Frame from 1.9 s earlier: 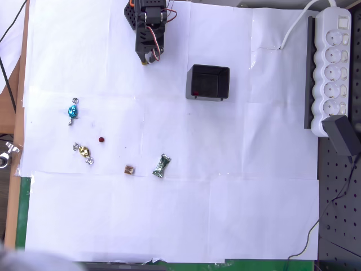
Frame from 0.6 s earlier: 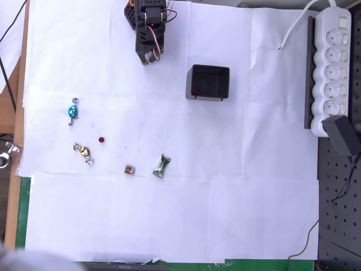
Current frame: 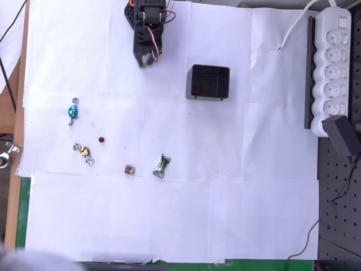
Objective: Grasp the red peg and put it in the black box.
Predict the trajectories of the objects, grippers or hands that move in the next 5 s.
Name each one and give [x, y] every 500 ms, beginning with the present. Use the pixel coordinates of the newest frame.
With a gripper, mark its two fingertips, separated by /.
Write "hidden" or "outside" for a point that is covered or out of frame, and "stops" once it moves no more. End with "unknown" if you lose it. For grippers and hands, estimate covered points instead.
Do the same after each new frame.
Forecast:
black robot gripper: [142, 67]/[146, 66] [121, 100]/[125, 101] [114, 106]/[120, 107] [104, 117]/[115, 122] [96, 124]/[113, 132] [91, 128]/[113, 137] [91, 133]/[112, 142] [91, 137]/[113, 145] [92, 137]/[114, 146] [100, 141]/[121, 147] [100, 141]/[120, 148]

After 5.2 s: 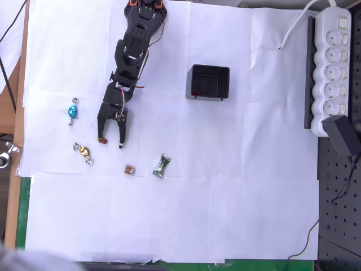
red peg: [104, 141] [104, 141] [106, 141] [136, 126] [175, 104] [204, 83] [209, 79] [210, 79] [200, 86] [199, 89] [199, 89]
black robot gripper: [100, 141]/[120, 148] [100, 141]/[112, 146] [103, 141]/[109, 143] [132, 126]/[139, 127] [171, 104]/[178, 103] [198, 83]/[207, 81] [203, 79]/[212, 78] [209, 78]/[220, 75] [205, 85]/[217, 81] [178, 94]/[185, 91] [155, 89]/[160, 87]

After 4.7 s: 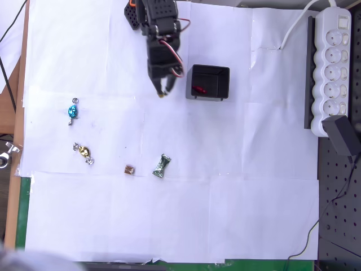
black robot gripper: [161, 97]/[166, 94] [152, 83]/[156, 82] [144, 76]/[149, 75] [144, 71]/[148, 70] [143, 66]/[147, 65] stops

